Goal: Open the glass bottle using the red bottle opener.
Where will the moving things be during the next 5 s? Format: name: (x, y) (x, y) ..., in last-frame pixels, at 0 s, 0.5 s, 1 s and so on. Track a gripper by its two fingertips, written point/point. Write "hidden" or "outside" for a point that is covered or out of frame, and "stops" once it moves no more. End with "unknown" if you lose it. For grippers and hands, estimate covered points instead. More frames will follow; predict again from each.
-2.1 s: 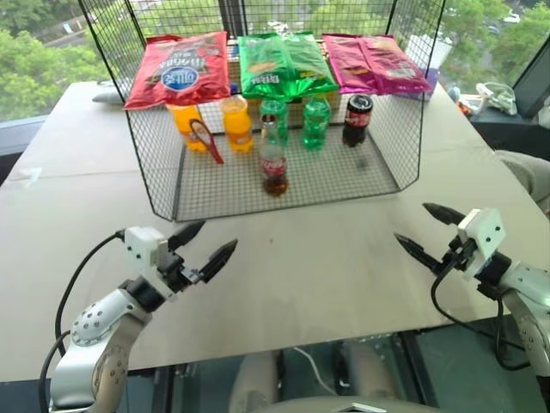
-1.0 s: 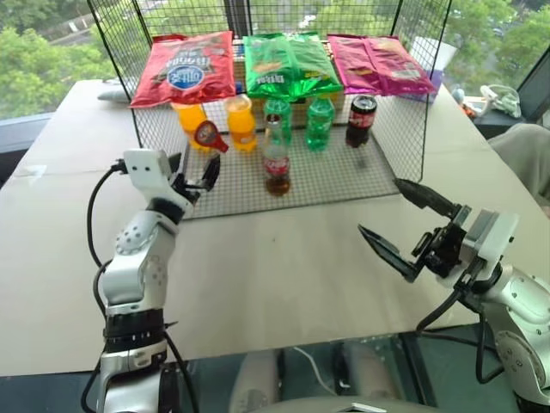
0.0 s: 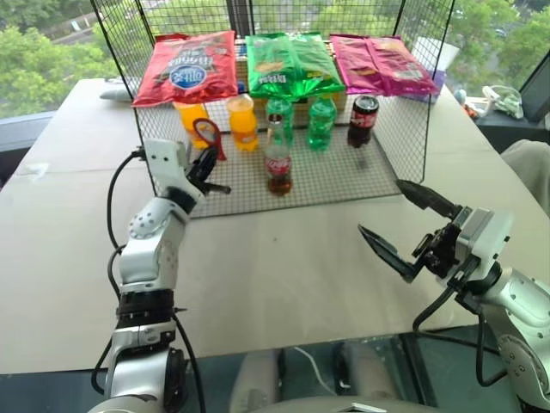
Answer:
red bottle opener: (210, 138) (212, 138) (212, 137) (212, 142) (208, 163) (242, 191) (279, 206) (292, 209) (297, 214) (313, 209) (342, 197)
left gripper: (191, 143)/(215, 145) (198, 140)/(224, 144) (201, 131)/(225, 133) (212, 138)/(222, 137) (212, 157)/(219, 157) (250, 185)/(257, 187) (288, 199)/(295, 202) (303, 202)/(311, 206) (306, 207)/(314, 211) (284, 196)/(299, 207) (251, 173)/(277, 193)
right gripper: (357, 225)/(395, 181) (357, 224)/(394, 180) (356, 224)/(393, 181) (355, 226)/(391, 184) (352, 225)/(385, 185) (331, 231)/(354, 198) (308, 235)/(318, 209) (297, 246)/(308, 226) (296, 242)/(307, 226) (311, 229)/(320, 220) (338, 214)/(347, 206)

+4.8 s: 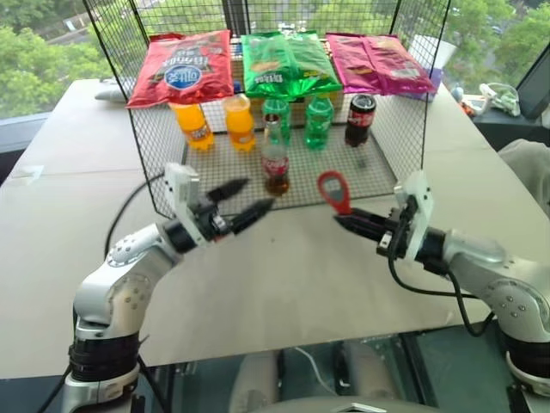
red bottle opener: (338, 199) (348, 194) (358, 189) (356, 188) (363, 189) (361, 191) (350, 181) (323, 167) (309, 166) (294, 173) (288, 173)
glass cola bottle: (275, 160) (277, 160) (278, 159) (280, 158) (278, 190) (278, 203) stops
metal bottle cap: (272, 118) (274, 117) (276, 117) (275, 115) (272, 149) (274, 166) (276, 167) (275, 168) (276, 169) (274, 170) (271, 170)
left gripper: (249, 180)/(275, 200) (254, 163)/(281, 182) (258, 145)/(287, 163) (269, 144)/(295, 158) (269, 176)/(294, 195) (270, 179)/(299, 205) (273, 172)/(295, 190) (273, 174)/(297, 192) (275, 177)/(297, 195) stops
right gripper: (334, 217)/(343, 208) (345, 210)/(353, 203) (355, 204)/(363, 197) (353, 203)/(361, 196) (359, 204)/(367, 197) (358, 205)/(367, 198) (350, 197)/(359, 187) (326, 178)/(333, 169) (313, 174)/(318, 165) (303, 180)/(306, 170) (299, 178)/(303, 168)

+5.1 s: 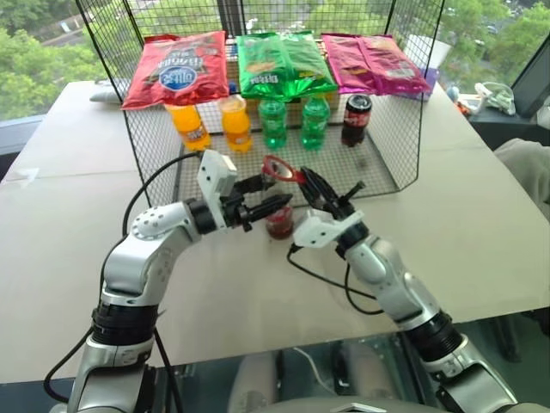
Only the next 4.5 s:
red bottle opener: (287, 172) (282, 171) (299, 163) (300, 163) (293, 166) (284, 168) (285, 165) (327, 123) (350, 217) (356, 234)
metal bottle cap: (271, 169) (269, 169) (281, 169) (283, 169) (230, 246) (113, 247) hidden hidden hidden hidden
left gripper: (272, 179)/(293, 195) (270, 177)/(292, 193) (283, 180)/(297, 198) (284, 179)/(298, 197) (278, 182)/(295, 200) (274, 182)/(294, 200) (276, 182)/(295, 200) (275, 182)/(293, 200) (269, 183)/(289, 201) (267, 181)/(289, 208)
right gripper: (298, 177)/(302, 167) (292, 176)/(297, 166) (315, 163)/(315, 150) (315, 163)/(315, 151) (308, 169)/(307, 155) (300, 169)/(298, 156) (299, 169)/(299, 156) (335, 145)/(340, 132) (339, 231)/(352, 220) (337, 227)/(365, 204)

